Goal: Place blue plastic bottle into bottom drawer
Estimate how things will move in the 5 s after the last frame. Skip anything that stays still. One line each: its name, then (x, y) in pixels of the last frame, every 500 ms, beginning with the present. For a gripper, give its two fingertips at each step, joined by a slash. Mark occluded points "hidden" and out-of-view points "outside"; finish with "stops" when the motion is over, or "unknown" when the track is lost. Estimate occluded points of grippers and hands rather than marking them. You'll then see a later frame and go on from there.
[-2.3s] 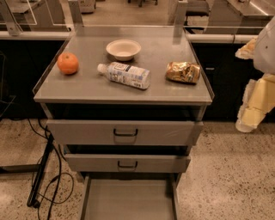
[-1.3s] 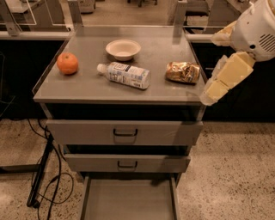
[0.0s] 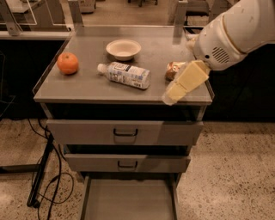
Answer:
robot gripper with yellow fingers: (168, 101)/(187, 45) (151, 99)/(179, 49) (143, 98)/(171, 52) (134, 96)/(160, 54) (125, 95)/(149, 56) (117, 93)/(139, 57) (116, 94)/(136, 59) (116, 97)/(136, 61) (119, 92)/(134, 67) (121, 84)/(131, 72) (121, 84)/(131, 72)

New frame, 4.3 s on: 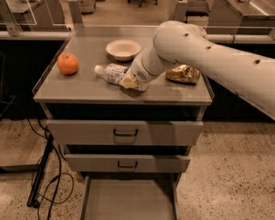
clear plastic bottle with blue-white label: (123, 77) (123, 77) (125, 76) (128, 76) (130, 76) (137, 86) (140, 108) (138, 129) (136, 134) (135, 139) (135, 147)
robot gripper with yellow fingers: (122, 85)/(131, 72) (121, 84)/(131, 72) (123, 84)/(133, 71) (127, 84)/(137, 71) (130, 84)/(140, 70) (137, 95)/(148, 76) (141, 120)/(153, 98) (141, 144)/(154, 120) (140, 149)/(153, 125) (138, 155)/(152, 130) (138, 162)/(151, 138)

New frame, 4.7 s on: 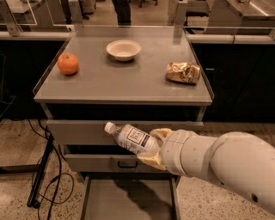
clear plastic bottle with blue-white label: (134, 141) (135, 150) (136, 158) (137, 165) (135, 168) (131, 174) (130, 182) (132, 186) stops
robot gripper with yellow fingers: (138, 156)/(151, 132) (138, 164)/(150, 141) (139, 172)/(149, 151) (140, 178)/(149, 158) (138, 181)/(147, 162) (134, 186)/(143, 168) (134, 193)/(142, 176) (135, 197)/(143, 180) (135, 197)/(143, 182) stops

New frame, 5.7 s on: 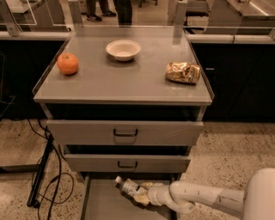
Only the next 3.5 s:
clear plastic bottle with blue-white label: (132, 189) (132, 186) (132, 183) (131, 183) (131, 185) (130, 186) stops
robot gripper with yellow fingers: (134, 198)/(142, 184) (133, 195)/(142, 182) (134, 192)/(141, 179) (133, 192)/(140, 180) (132, 193)/(140, 181) (132, 195)/(139, 183) stops

